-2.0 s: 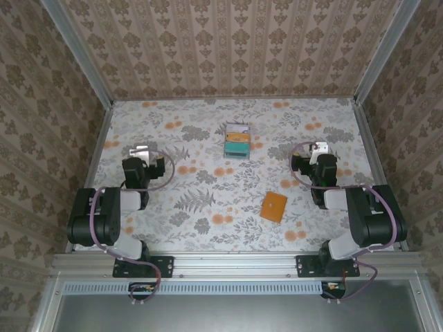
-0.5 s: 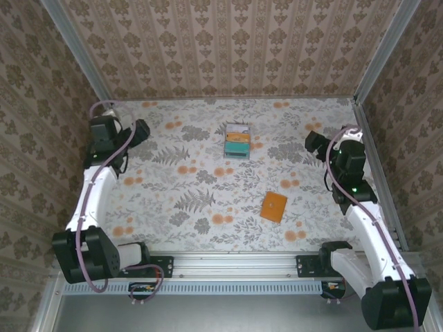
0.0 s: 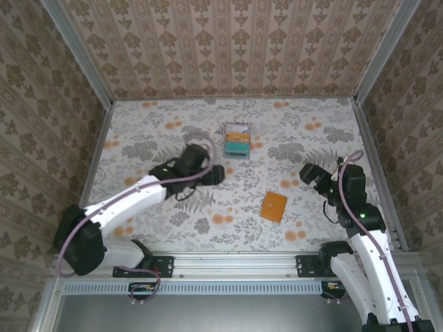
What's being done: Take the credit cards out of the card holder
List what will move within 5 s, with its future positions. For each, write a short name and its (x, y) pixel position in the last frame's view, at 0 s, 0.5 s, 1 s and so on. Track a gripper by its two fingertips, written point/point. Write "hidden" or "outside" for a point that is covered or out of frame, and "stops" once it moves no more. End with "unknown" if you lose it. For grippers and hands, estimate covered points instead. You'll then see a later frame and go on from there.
orange card holder: (273, 207) (273, 207) (273, 207) (272, 207) (271, 207) (260, 205) (257, 205) (254, 204) (252, 203) (249, 203) (246, 201)
robot's left gripper: (202, 174)/(220, 173) (254, 200)/(265, 204) (267, 203)/(275, 207) (269, 205)/(273, 208) (266, 204)/(266, 204) (255, 203)/(255, 203) (251, 203)/(251, 203) (252, 202)/(252, 202) (237, 199)/(237, 199) (235, 196)/(235, 196) (235, 191)/(235, 191)
robot's right gripper: (305, 168)/(325, 181) (301, 190)/(319, 203) (301, 193)/(320, 207) (302, 193)/(322, 207) (296, 195)/(314, 209) (274, 202)/(293, 212) (266, 204)/(269, 205) (259, 205)/(260, 206) (258, 204)/(259, 204) (250, 195)/(261, 198) (242, 198)/(257, 202)

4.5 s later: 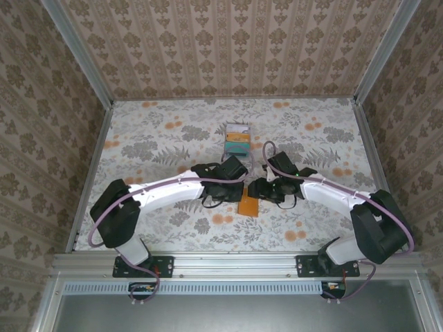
orange card holder: (249, 203) (246, 201) (243, 199) (246, 198) (237, 201) (238, 201) (232, 201) (228, 201) (226, 200) (223, 199) (221, 199)
robot's left gripper: (235, 196)/(235, 196) (235, 191)/(235, 191) (237, 190)/(237, 190) (237, 191)/(237, 191) (236, 189)/(236, 189) (215, 193)/(216, 193) (194, 202)/(194, 202) (195, 203)/(195, 203) (193, 201)/(194, 201) (189, 199)/(189, 199) (188, 202)/(188, 202)
robot's right gripper: (249, 195)/(261, 198) (242, 198)/(257, 202) (240, 198)/(256, 202) (244, 197)/(258, 201) (248, 194)/(263, 199) (248, 200)/(258, 203) (244, 204)/(250, 207) (245, 206)/(245, 206) (240, 197)/(241, 197) (234, 195)/(235, 195) (240, 205)/(246, 206)

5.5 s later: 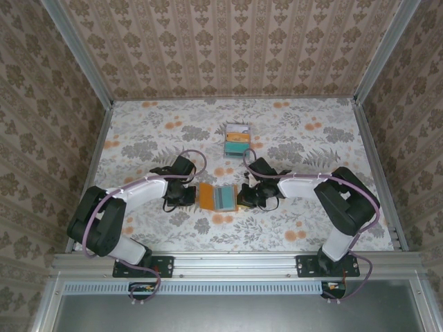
robot's left gripper: (188, 203)/(188, 203) (189, 202)/(189, 202) (189, 201)/(189, 201) (189, 201)/(189, 201) (180, 201)/(193, 201) (194, 191)/(202, 190) (201, 196)/(209, 194) (202, 201)/(211, 199) (207, 200)/(219, 198) (206, 200)/(226, 198) (205, 196)/(225, 195)
robot's right gripper: (237, 205)/(238, 205) (235, 199)/(235, 199) (225, 199)/(226, 199) (224, 198)/(224, 198) (234, 200)/(236, 200) (236, 203)/(238, 203) (237, 204)/(237, 204) (237, 204)/(237, 204) (237, 204)/(237, 204) (237, 204)/(238, 204) (239, 201)/(246, 202)

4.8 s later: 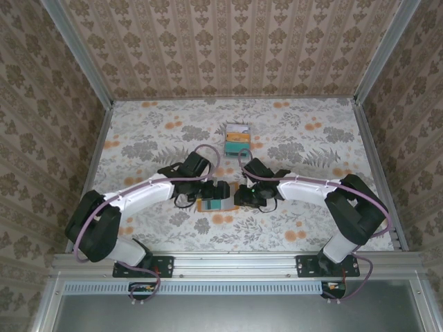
teal credit card: (214, 199) (215, 199) (215, 199) (215, 199) (216, 199) (217, 198) (219, 198) (221, 198) (229, 195) (237, 193) (244, 180)
robot's left gripper: (205, 197)/(226, 195) (201, 194)/(213, 193) (199, 199)/(204, 198) (202, 203)/(205, 203) (203, 203)/(206, 202) (204, 203)/(206, 202) (205, 202)/(205, 202) (205, 202)/(205, 202) (205, 202)/(205, 202) (205, 200)/(205, 200) (196, 186)/(209, 187)
robot's right gripper: (237, 203)/(242, 204) (238, 194)/(245, 195) (221, 188)/(227, 188) (217, 195)/(223, 195) (219, 200)/(223, 201) (221, 201)/(222, 201) (227, 201)/(228, 201) (224, 200)/(229, 201) (229, 199)/(229, 199) (241, 199)/(241, 199) (246, 179)/(247, 179)

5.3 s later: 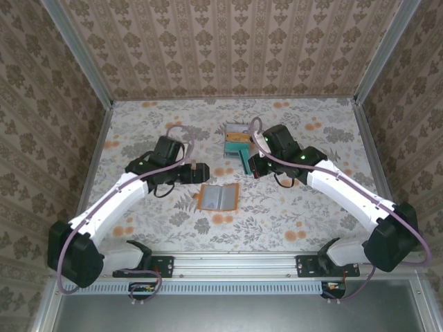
teal credit card: (246, 162) (236, 148) stops
robot's left gripper: (183, 175)/(206, 174) (169, 176)/(192, 174) (164, 183)/(188, 180) (163, 183)/(186, 180) (161, 183)/(185, 179) (161, 183)/(184, 179) (160, 183)/(184, 179) (166, 184)/(188, 180) (183, 188)/(198, 183) (199, 194)/(209, 192) (202, 200)/(211, 199)
robot's right gripper: (250, 164)/(251, 164) (245, 147)/(245, 147) (242, 145)/(242, 144) (241, 144)/(241, 143) (240, 145)/(240, 144) (240, 149)/(240, 146) (240, 144)/(242, 138) (236, 144)/(241, 139) (233, 187)/(234, 186) (233, 197)/(234, 197) (233, 200)/(234, 200)

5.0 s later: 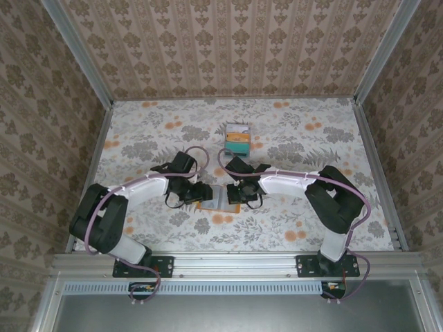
robot's left gripper: (202, 200)/(211, 199) (205, 201)/(214, 199) (209, 199)/(221, 196) (215, 199)/(227, 197) (224, 199)/(235, 198) (205, 193)/(207, 192) (204, 199)/(205, 199) stops
robot's right gripper: (233, 200)/(234, 200) (233, 200)/(234, 200) (233, 200)/(234, 200) (235, 199)/(236, 199) (245, 192)/(248, 193) (225, 186)/(228, 187) (218, 195)/(220, 195) (220, 198)/(223, 199) (218, 198)/(221, 198) (220, 198)/(220, 198) (224, 197)/(226, 198)

